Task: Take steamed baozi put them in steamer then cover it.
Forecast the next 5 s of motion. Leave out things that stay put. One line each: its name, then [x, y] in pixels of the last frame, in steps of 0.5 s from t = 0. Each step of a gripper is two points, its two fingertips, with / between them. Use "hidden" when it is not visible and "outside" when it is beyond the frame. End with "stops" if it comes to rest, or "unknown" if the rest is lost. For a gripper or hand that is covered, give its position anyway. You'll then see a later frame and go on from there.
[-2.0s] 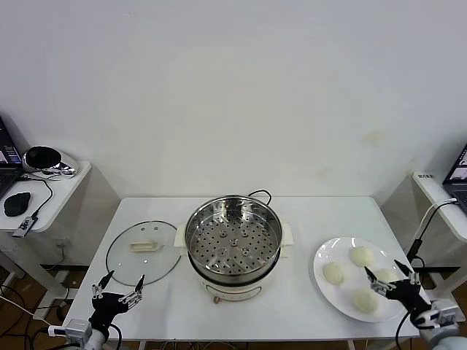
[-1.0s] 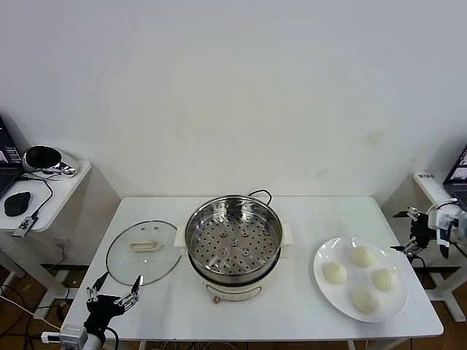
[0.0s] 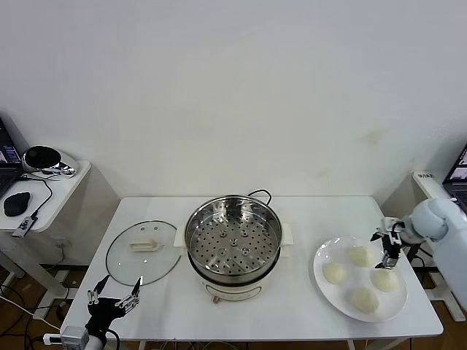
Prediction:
white baozi: [361, 257] [361, 257] [361, 256] [361, 253] [362, 241] [326, 208] [270, 189] [246, 194] [233, 203] [232, 211] [231, 219]
robot's left gripper: [111, 273]/[142, 277] [111, 275]/[142, 278] [111, 276]/[142, 279] [112, 276]/[142, 279] [113, 276]/[144, 279] [107, 276]/[139, 278] [98, 279]/[131, 280] [95, 282]/[128, 283] [93, 282]/[126, 283] [95, 283]/[128, 283] [98, 282]/[130, 283]
robot's right gripper: [364, 240]/[367, 265] [361, 242]/[364, 266] [360, 244]/[362, 266] [362, 245]/[363, 262] [356, 226]/[357, 242] [306, 188]/[309, 204] [246, 182]/[257, 197] [225, 194]/[242, 202] [221, 204]/[239, 209] [220, 217]/[238, 220] [217, 217]/[242, 223]

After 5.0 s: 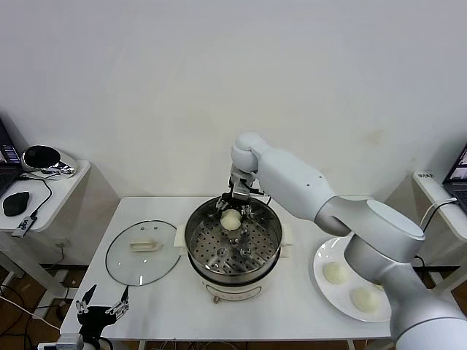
white baozi: [334, 273] [334, 273] [334, 273] [334, 273] [334, 273] [334, 273] [334, 273] [334, 273] [334, 272] [338, 265] [312, 227]
robot's left gripper: [98, 282]/[130, 283] [99, 280]/[131, 282] [106, 278]/[137, 280] [108, 280]/[140, 282] [108, 281]/[140, 283] [107, 282]/[139, 284] [107, 283]/[139, 285] [108, 284]/[139, 286] [108, 284]/[139, 286] [108, 281]/[139, 283] [103, 276]/[135, 277]
robot's right gripper: [217, 217]/[242, 223] [226, 191]/[250, 206] [282, 186]/[294, 212] [319, 220]/[327, 247] [331, 242]/[339, 268] [335, 252]/[342, 279] [332, 256]/[339, 282] [330, 259]/[337, 284] [333, 263]/[337, 281] [336, 251]/[339, 267] [297, 210]/[301, 226]

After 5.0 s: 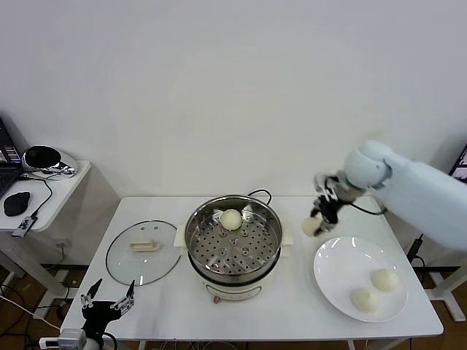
white baozi: [312, 227] [260, 208] [229, 221] [215, 235] [209, 239] stops
robot's left gripper: [103, 276]/[135, 277] [100, 271]/[133, 272] [100, 267]/[133, 267] [102, 267]/[135, 268] [104, 268]/[136, 268] [107, 268]/[139, 268] [109, 270]/[141, 270] [111, 274]/[143, 275] [112, 278]/[144, 280] [112, 284]/[144, 286] [112, 286]/[144, 288]
robot's right gripper: [297, 210]/[301, 226] [248, 203]/[252, 219] [221, 219]/[225, 235] [208, 231]/[211, 246] [204, 234]/[207, 249] [208, 223]/[212, 248] [241, 203]/[248, 230] [310, 210]/[317, 239] [355, 248]/[364, 277] [364, 270]/[375, 300] [363, 281]/[373, 310]

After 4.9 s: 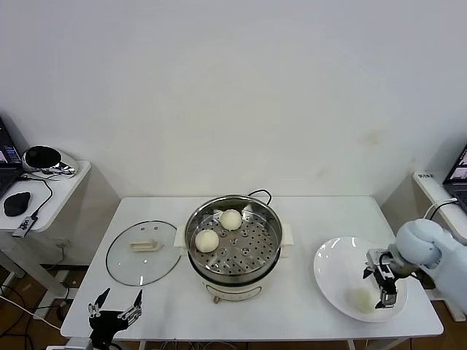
white baozi: [364, 300] [364, 300] [364, 300] [364, 296] [361, 279] [317, 217] [266, 220] [237, 235] [230, 249] [228, 257] [228, 260]
robot's left gripper: [111, 286]/[143, 288] [113, 287]/[145, 289] [113, 288]/[145, 289] [114, 287]/[145, 289] [113, 284]/[145, 285] [103, 278]/[136, 278] [99, 277]/[133, 276] [100, 277]/[133, 276] [101, 277]/[134, 276] [102, 277]/[135, 276] [106, 276]/[138, 275]
robot's right gripper: [363, 280]/[374, 309] [361, 284]/[371, 312] [361, 286]/[371, 314] [363, 289]/[368, 305] [355, 265]/[359, 278] [302, 205]/[308, 216] [245, 213]/[258, 220] [224, 240]/[238, 241] [220, 259]/[235, 258] [218, 266]/[238, 264] [218, 239]/[249, 243]

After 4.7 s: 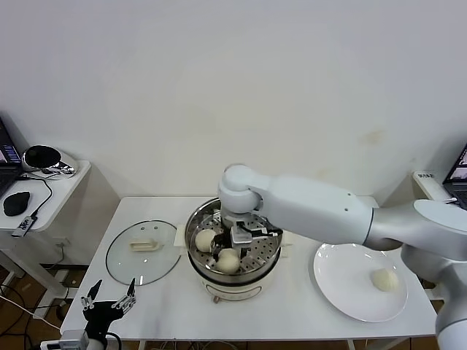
white baozi: [385, 280] [385, 280] [385, 280] [385, 280] [385, 280] [385, 280] [385, 279] [385, 275] [385, 271] [359, 241] [303, 209]
robot's left gripper: [103, 277]/[136, 276] [105, 276]/[138, 275] [109, 275]/[141, 275] [112, 282]/[144, 283] [112, 286]/[144, 287] [111, 289]/[143, 289] [112, 290]/[144, 290] [113, 291]/[145, 291] [115, 289]/[147, 290] [109, 282]/[141, 283] [103, 275]/[136, 275]
robot's right gripper: [214, 261]/[241, 260] [232, 220]/[263, 231] [306, 201]/[323, 228] [356, 223]/[365, 250] [376, 249]/[385, 275] [379, 261]/[388, 288] [378, 267]/[386, 293] [379, 267]/[387, 291] [382, 266]/[386, 280] [350, 230]/[353, 243] [296, 203]/[299, 216]

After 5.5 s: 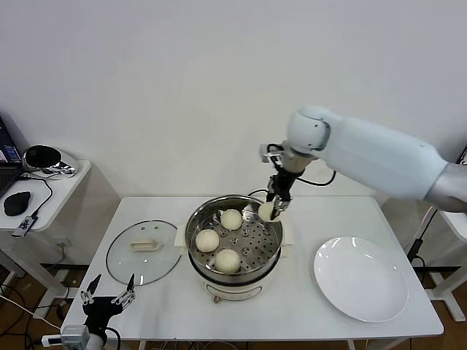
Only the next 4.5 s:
white baozi: [269, 211] [258, 223] [255, 232] stops
robot's left gripper: [102, 272]/[135, 272] [100, 271]/[133, 271] [102, 272]/[135, 271] [103, 272]/[135, 271] [106, 271]/[139, 270] [106, 265]/[138, 264] [107, 258]/[140, 257] [100, 246]/[133, 249] [112, 233]/[133, 247] [132, 236]/[142, 253]
robot's right gripper: [264, 207]/[268, 220] [250, 220]/[255, 232] [252, 229]/[256, 241] [253, 219]/[261, 243] [261, 193]/[266, 220] [305, 158]/[294, 185] [347, 169]/[322, 183] [369, 220]/[343, 220] [377, 236]/[350, 233] [380, 243]/[352, 239]

